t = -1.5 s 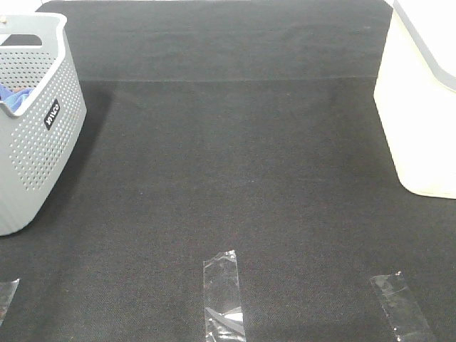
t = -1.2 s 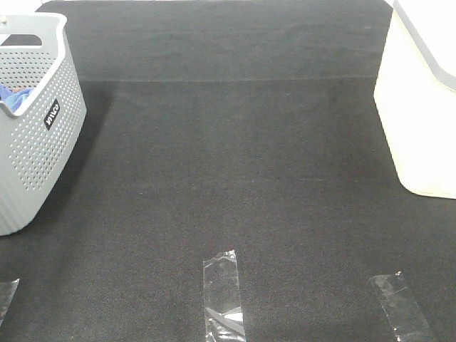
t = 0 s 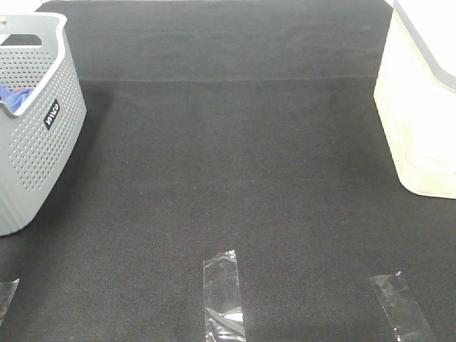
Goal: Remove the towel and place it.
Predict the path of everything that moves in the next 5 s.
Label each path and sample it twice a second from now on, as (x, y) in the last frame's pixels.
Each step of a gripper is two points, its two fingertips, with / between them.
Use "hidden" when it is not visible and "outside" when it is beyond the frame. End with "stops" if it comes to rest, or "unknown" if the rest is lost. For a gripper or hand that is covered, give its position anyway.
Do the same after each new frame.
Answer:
grey-purple towel: hidden hidden hidden hidden hidden hidden hidden (30, 55) (93, 49) (151, 59) (167, 74)

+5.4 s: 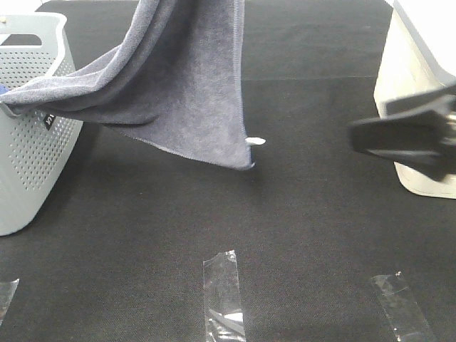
grey-purple towel: (170, 87) (175, 83) (175, 87) (176, 87) (177, 87) (178, 93) (184, 93) (213, 96) (227, 76) (242, 62) (250, 83)
left gripper: outside outside outside outside outside outside outside (171, 11)/(175, 9) outside outside (122, 40)/(126, 38)
right gripper: (349, 125)/(353, 149) (258, 144)/(271, 163) (252, 151)/(262, 166) (249, 144)/(256, 157) (247, 136)/(250, 148) (254, 136)/(255, 149) (311, 120)/(316, 129) (387, 77)/(393, 85) outside outside (348, 58)/(354, 60)

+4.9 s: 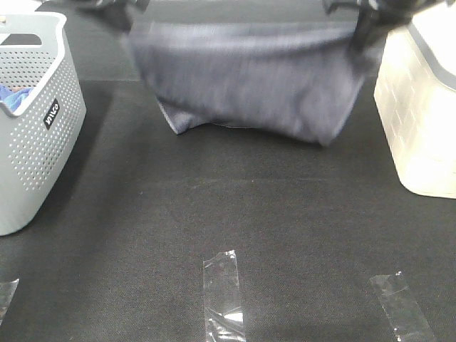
grey-purple towel: (252, 77) (242, 116) (235, 96) (227, 54) (216, 53) (247, 73) (245, 108) (232, 151) (224, 206) (224, 228) (226, 241)
left gripper: (125, 32)/(130, 30) (100, 84)/(106, 81) (133, 54)/(138, 52) outside outside (126, 20)/(132, 18) (116, 94)/(123, 92) (87, 189)/(96, 187) (61, 279)/(71, 276) outside outside
right gripper: (351, 51)/(357, 53) (330, 93)/(335, 95) (318, 51)/(323, 55) outside outside (352, 31)/(358, 33) (358, 89)/(364, 91) (389, 163)/(397, 168) (425, 232)/(434, 242) outside outside

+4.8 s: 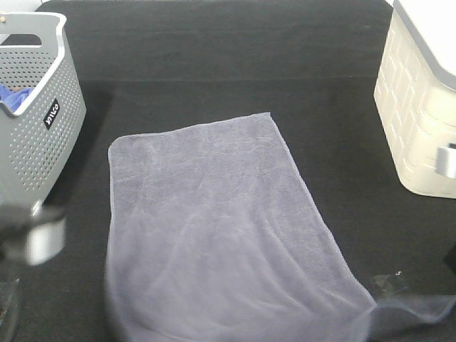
left gripper: outside outside outside (73, 171)/(109, 173) (84, 143)/(125, 150) (92, 146)/(132, 153) (88, 161)/(130, 167) (90, 165)/(133, 169) stops
right gripper: outside (428, 326)/(443, 341) (417, 242)/(430, 255) (391, 143)/(407, 152) (321, 75)/(360, 78) (271, 79)/(300, 75) (258, 105)/(283, 101) (255, 114)/(279, 110) (254, 115)/(275, 113) (256, 117)/(272, 115) (258, 120)/(268, 117)

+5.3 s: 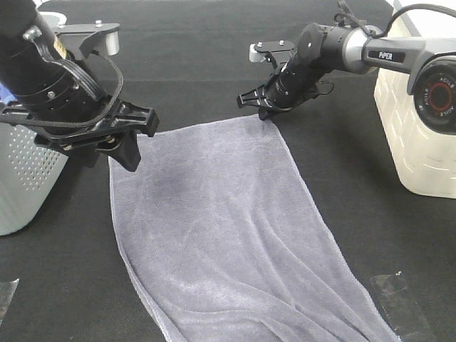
grey-purple towel: (229, 237) (236, 233) (244, 232) (252, 232) (261, 231) (261, 231) (261, 231) (263, 228) (267, 209) (269, 193) (271, 184)
left gripper: (90, 167)/(133, 171) (103, 137)/(143, 143) (119, 128)/(153, 128) (129, 126)/(157, 122) (145, 119)/(175, 119) (155, 126)/(183, 120) (165, 136)/(188, 129) (174, 127)/(179, 127) (164, 89)/(169, 88) (168, 55)/(172, 55) (166, 47)/(171, 46)
right gripper: (261, 119)/(266, 118) (271, 102)/(276, 101) (287, 101)/(291, 100) (301, 101)/(306, 100) (319, 99)/(323, 98) (318, 100)/(323, 98) (318, 100)/(323, 98) (318, 99)/(323, 97) (319, 75)/(324, 74) (322, 44)/(327, 42) (328, 26)/(333, 24)

